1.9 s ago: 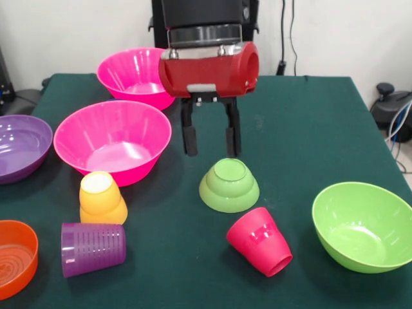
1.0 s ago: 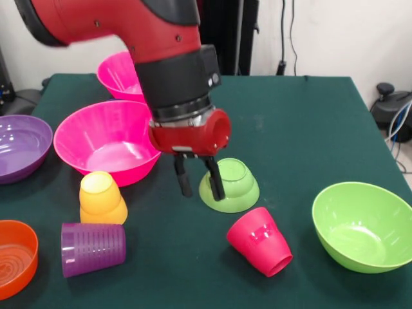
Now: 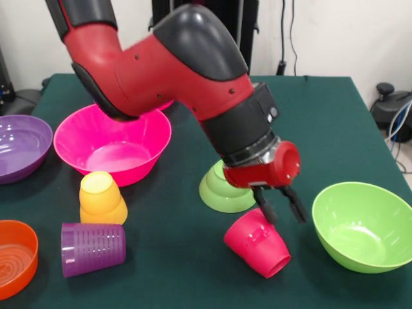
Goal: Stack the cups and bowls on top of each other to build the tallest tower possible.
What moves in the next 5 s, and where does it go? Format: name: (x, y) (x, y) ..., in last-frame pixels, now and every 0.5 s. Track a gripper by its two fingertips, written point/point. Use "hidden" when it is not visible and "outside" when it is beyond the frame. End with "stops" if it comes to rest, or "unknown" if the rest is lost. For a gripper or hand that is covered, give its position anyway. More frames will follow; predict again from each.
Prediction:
pink cup: (257, 243) (247, 250) (237, 258) (230, 266) (224, 274) (219, 281) (217, 287) (214, 301) (211, 304) stops
gripper: (300, 223)/(277, 223) (306, 248)/(283, 247) (305, 226)/(278, 226) (274, 217)/(247, 217) (212, 226)/(191, 225) (211, 238)/(192, 239) (234, 261)/(213, 264) (218, 285)/(193, 291) (202, 288)/(193, 290) (194, 292)/(194, 292) (194, 294)/(194, 294)

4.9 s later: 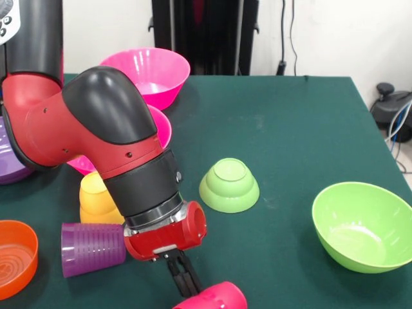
pink cup: (211, 304) (215, 306) (223, 307) (229, 307) hidden hidden hidden hidden hidden hidden hidden
gripper: (195, 293)/(195, 293) (190, 299)/(190, 299) (186, 302)/(186, 302) (191, 299)/(165, 304) (190, 290)/(165, 295) (184, 284)/(159, 289) (196, 275)/(169, 281) (196, 248)/(171, 254) (140, 237)/(117, 243) (105, 241)/(82, 249) (98, 239)/(75, 248)

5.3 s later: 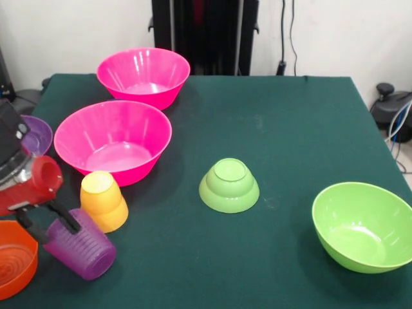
purple ribbed cup: (79, 244) (78, 245) (79, 244) (79, 244) (75, 247) (71, 253) (63, 265) (63, 265) (64, 263) stops
yellow cup: (103, 201) (103, 201) (103, 201) (103, 202) (99, 205) (95, 216) (93, 227) (93, 227) (93, 227) (95, 225) (100, 221)
orange bowl: (6, 259) (6, 259) (6, 259) (6, 259) (6, 259) (6, 259) (6, 259) (6, 259) (6, 259) (9, 251) (22, 230)
gripper: (77, 234)/(54, 241) (52, 209)/(30, 216) (78, 185)/(58, 193) (95, 180)/(76, 188) (92, 181)/(71, 189) (87, 190)/(65, 198) (85, 203)/(62, 210) (72, 212)/(47, 219) (52, 223)/(26, 230) (78, 233)/(55, 240) (91, 243)/(69, 249)

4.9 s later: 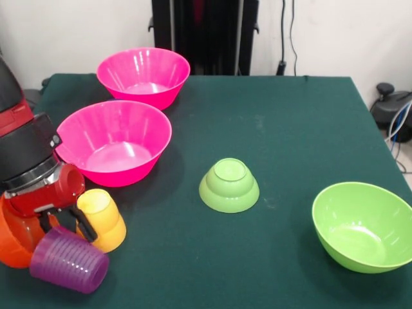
purple ribbed cup: (68, 260) (42, 263) (41, 261) (52, 238) (96, 203) (101, 174) (56, 159) (26, 148) (51, 150) (71, 153) (74, 153)
orange bowl: (22, 230) hidden (3, 218) stops
gripper: (91, 243)/(69, 249) (74, 252)/(73, 252) (71, 250)/(70, 250) (88, 224)/(87, 224) (134, 185)/(133, 185) (130, 156)/(129, 156) (69, 146)/(68, 146) (54, 137)/(52, 137) (85, 138)/(84, 138) (101, 145)/(100, 145) (101, 145)/(100, 145)

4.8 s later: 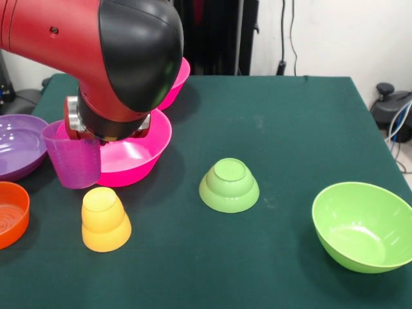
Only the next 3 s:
purple ribbed cup: (73, 153) (75, 153) (79, 153) (87, 160) (92, 164) (91, 162) (86, 160)
gripper: (101, 145)/(100, 145) (102, 145)/(101, 145) (105, 144)/(104, 144) (112, 152)/(111, 152) (121, 156)/(120, 156) (117, 154)/(116, 154) (113, 151)/(111, 151)

